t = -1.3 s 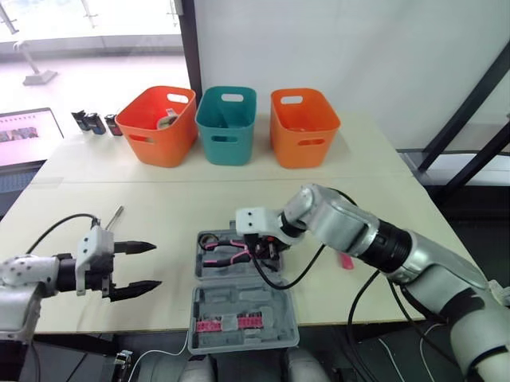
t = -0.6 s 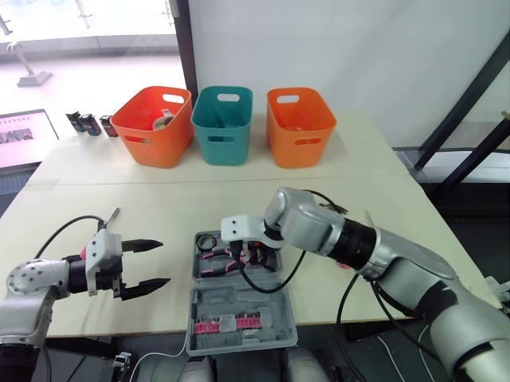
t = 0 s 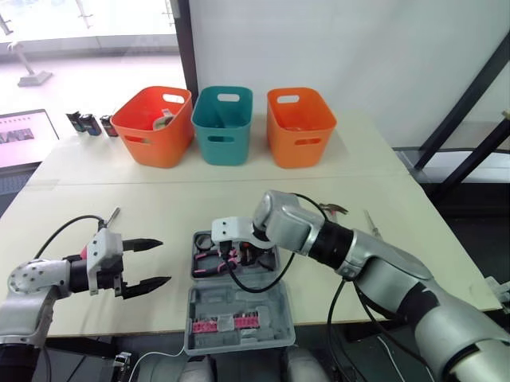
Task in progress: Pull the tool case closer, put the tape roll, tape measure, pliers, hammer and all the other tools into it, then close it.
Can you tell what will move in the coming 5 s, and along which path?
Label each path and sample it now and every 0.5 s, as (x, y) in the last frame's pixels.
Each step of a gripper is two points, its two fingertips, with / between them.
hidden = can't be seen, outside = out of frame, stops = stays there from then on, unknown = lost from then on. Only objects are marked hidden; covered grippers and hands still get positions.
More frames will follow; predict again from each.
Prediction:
grey tool case: (240, 291) (240, 291) (240, 291) (240, 291) (240, 291) (240, 291) (240, 291) (240, 291) (240, 291) (244, 289) (244, 275)
pink and black pliers: (228, 263) (228, 263) (228, 263) (228, 263) (229, 263) (231, 264) (232, 264) (232, 264) (232, 264) (237, 263) (238, 251)
black tape roll: (206, 242) (206, 242) (206, 242) (206, 242) (206, 242) (206, 242) (206, 242) (206, 242) (206, 242) (213, 240) (217, 230)
pink tape measure: hidden hidden hidden hidden hidden hidden (265, 243) (265, 243) (265, 243) (269, 242) (270, 234)
left gripper: (163, 243)/(171, 277) (163, 241)/(172, 275) (163, 239)/(172, 272) (163, 237)/(172, 270) (164, 236)/(173, 268) (165, 234)/(174, 267) (166, 233)/(175, 265) (168, 250)/(177, 275) (180, 281)/(182, 283) (202, 277)/(202, 279) (205, 263)/(205, 265)
right gripper: (241, 256)/(242, 265) (238, 257)/(239, 263) (235, 257)/(235, 262) (231, 257)/(232, 260) (229, 257)/(230, 261) (227, 258)/(228, 261) (226, 258)/(226, 261) (270, 252)/(270, 255) (305, 271)/(305, 274) (284, 275)/(284, 278) (281, 267)/(281, 269)

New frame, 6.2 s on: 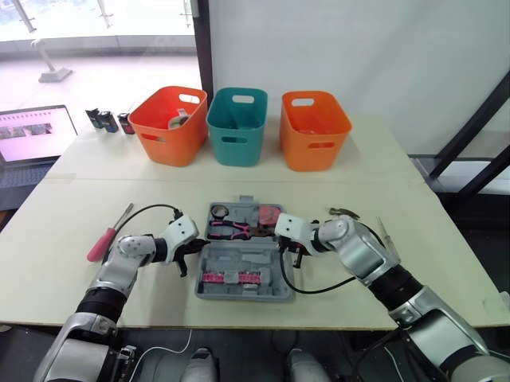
clear tester screwdriver: (382, 237) (382, 237) (382, 237) (382, 237) (382, 237) (382, 237) (382, 237) (382, 237) (373, 235) (350, 230) (327, 236)
left gripper: (209, 241)/(209, 244) (207, 245)/(207, 247) (205, 247)/(205, 250) (202, 249)/(202, 251) (118, 235)/(127, 247) (57, 255)/(79, 267) (30, 269)/(61, 284) (140, 259)/(162, 289) (205, 254)/(221, 292) (203, 253)/(218, 291) (200, 253)/(215, 291)
right gripper: (279, 244)/(279, 246) (277, 246)/(277, 249) (274, 247)/(274, 250) (273, 247)/(273, 250) (343, 218)/(335, 230) (390, 234)/(374, 251) (423, 246)/(400, 265) (401, 238)/(383, 247) (377, 232)/(364, 234) (352, 228)/(344, 230) (328, 236)/(324, 237)

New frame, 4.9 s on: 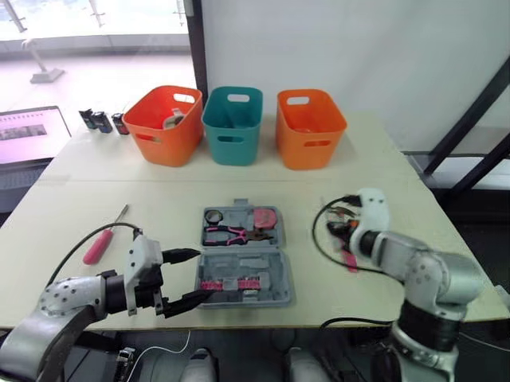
clear tester screwdriver: (331, 226) (315, 270) (310, 279) (310, 279) (310, 279) (310, 279) (310, 279) (312, 280) (317, 283) (312, 262) (306, 257)
left gripper: (201, 252)/(216, 290) (198, 253)/(211, 290) (195, 249)/(208, 287) (194, 252)/(205, 292) (194, 252)/(204, 292) (194, 251)/(205, 291) (195, 248)/(206, 286) (195, 244)/(207, 282) (195, 242)/(208, 279) (198, 244)/(210, 280) (199, 245)/(211, 282)
right gripper: (332, 225)/(328, 226) (317, 268)/(310, 270) (317, 261)/(306, 270) (304, 226)/(309, 261) (301, 250)/(313, 264) (300, 264)/(315, 265) (303, 267)/(312, 268) (307, 269)/(312, 271) (315, 271)/(319, 273) (314, 263)/(314, 266) (304, 259)/(302, 262)

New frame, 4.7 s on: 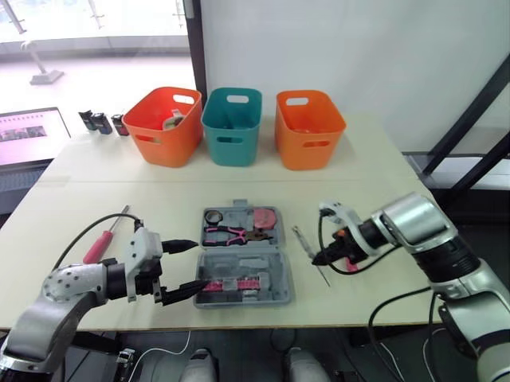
clear tester screwdriver: (310, 254) (304, 259) (306, 260) (308, 261) (310, 260) (306, 254) (269, 226) (241, 246) (232, 255) (228, 260) (231, 260)
left gripper: (199, 244)/(211, 280) (199, 245)/(211, 283) (197, 244)/(208, 282) (194, 244)/(205, 281) (191, 242)/(202, 279) (190, 241)/(202, 279) (172, 243)/(184, 277) (159, 251)/(169, 285) (162, 251)/(171, 287) (161, 250)/(172, 285) (163, 248)/(174, 283)
right gripper: (313, 260)/(312, 263) (297, 258)/(296, 261) (306, 260)/(296, 262) (314, 262)/(296, 263) (314, 264)/(306, 266) (312, 262)/(308, 264) (275, 228)/(273, 232) (244, 244)/(244, 248) (235, 253)/(235, 257) (231, 258)/(231, 262) (234, 258)/(234, 262)

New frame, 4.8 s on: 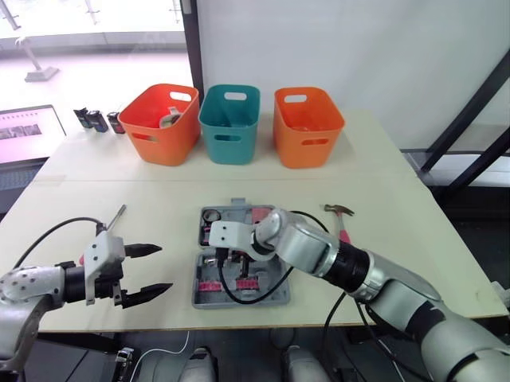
left gripper: (163, 248)/(174, 283) (164, 248)/(175, 283) (164, 248)/(175, 283) (164, 249)/(175, 284) (164, 249)/(175, 284) (164, 248)/(175, 283) (165, 248)/(176, 282) (164, 246)/(176, 280) (99, 261)/(121, 286) (19, 280)/(51, 294) (34, 272)/(64, 288)
right gripper: (234, 258)/(234, 262) (233, 257)/(233, 261) (231, 256)/(231, 261) (227, 254)/(227, 262) (222, 255)/(222, 263) (222, 257)/(222, 261) (222, 257)/(222, 260) (221, 245)/(221, 248) (298, 251)/(288, 260) (395, 263)/(371, 279) (393, 254)/(372, 261)

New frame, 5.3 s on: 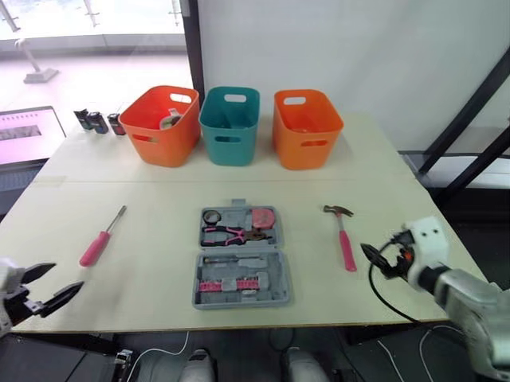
pink-handled hammer: (343, 236) (343, 236) (341, 236) (330, 250) (319, 273) (320, 274) (320, 273) (317, 272) (318, 271) (314, 261) (307, 227)
left gripper: (57, 263)/(84, 282) (139, 245)/(155, 278) (159, 254)/(169, 293) (164, 254)/(174, 292) (168, 251)/(177, 288) (168, 250)/(177, 286) (170, 252)/(180, 288) (174, 255)/(185, 291) (172, 257)/(184, 293) (173, 253)/(186, 288) (178, 251)/(190, 286)
right gripper: (378, 246)/(360, 244) (352, 223)/(333, 224) (342, 226)/(329, 227) (330, 241)/(324, 242) (319, 262)/(313, 264) (325, 238)/(314, 244) (324, 218)/(317, 224) (307, 253)/(322, 252) (312, 253)/(318, 253) (313, 250)/(317, 252) (313, 240)/(311, 246)

